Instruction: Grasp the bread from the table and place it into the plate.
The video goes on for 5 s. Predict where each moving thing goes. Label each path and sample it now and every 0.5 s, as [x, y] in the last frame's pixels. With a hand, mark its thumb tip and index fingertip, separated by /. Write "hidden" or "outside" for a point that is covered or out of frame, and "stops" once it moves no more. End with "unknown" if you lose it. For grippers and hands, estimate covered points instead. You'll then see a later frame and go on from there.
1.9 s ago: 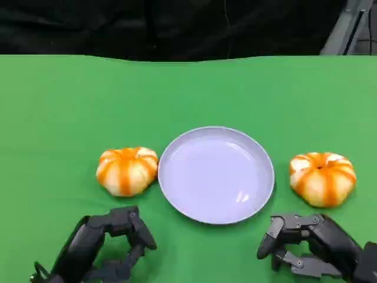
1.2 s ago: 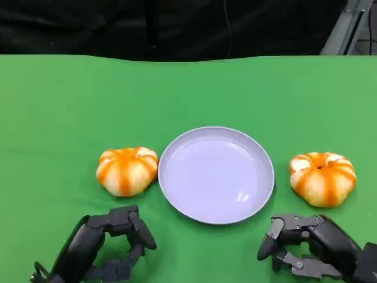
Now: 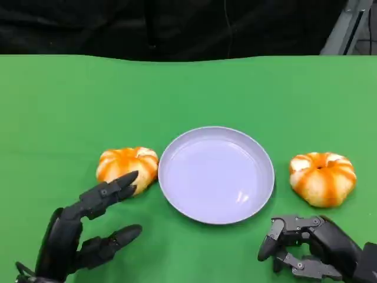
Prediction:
orange-striped bread bun: [127, 171] [127, 171] [127, 171] [127, 171] [128, 171] [129, 170] [130, 170] [130, 170] [128, 168] [118, 164] [113, 149]
left robot hand: [141, 228]/[138, 172] [136, 222]/[136, 160] [136, 216]/[139, 157] [137, 207]/[140, 152] [138, 201]/[139, 149] [140, 199]/[142, 150] [141, 197]/[149, 152] [142, 196]/[155, 155] [141, 191]/[151, 158] [135, 187]/[140, 161] [133, 175]/[133, 153]

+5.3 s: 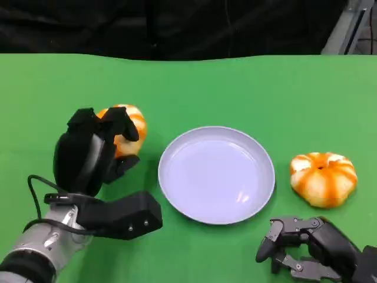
orange-striped bread bun: [118, 131] [145, 133] [173, 134] [195, 143] [208, 148] [208, 151] [208, 161] [207, 171] [207, 181] stops
left robot hand: [138, 159]/[136, 140] [163, 164]/[161, 145] [187, 169]/[185, 151] [206, 174]/[207, 154] [218, 176]/[220, 155] [216, 177]/[225, 154] [218, 179]/[234, 152] [226, 177]/[241, 144] [233, 174]/[248, 135] [236, 171]/[250, 131] [231, 159]/[252, 110]
right robot hand: [274, 254]/[257, 261] [273, 253]/[257, 259] [273, 251]/[256, 258] [270, 252]/[253, 259] [267, 253]/[250, 260] [265, 254]/[247, 261] [263, 254]/[246, 261] stops

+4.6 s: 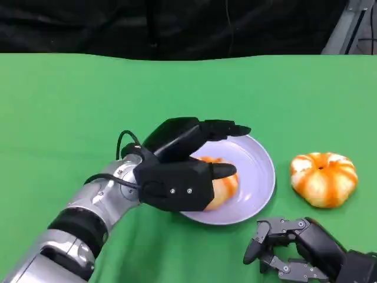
left robot hand: [236, 170]/[250, 130] [229, 157]/[252, 105] [222, 162]/[242, 104] [199, 156]/[209, 95] [173, 167]/[180, 107] [147, 186]/[155, 129] [121, 206]/[129, 151] [128, 227]/[133, 175] [141, 240]/[143, 193] [140, 238]/[148, 214] [132, 236]/[147, 242]
right robot hand: [262, 256]/[245, 263] [263, 256]/[246, 264] [263, 257]/[246, 265] [264, 257]/[247, 265] [265, 257]/[248, 265] [267, 258]/[250, 265] [268, 258]/[251, 265] [271, 257]/[255, 264] stops

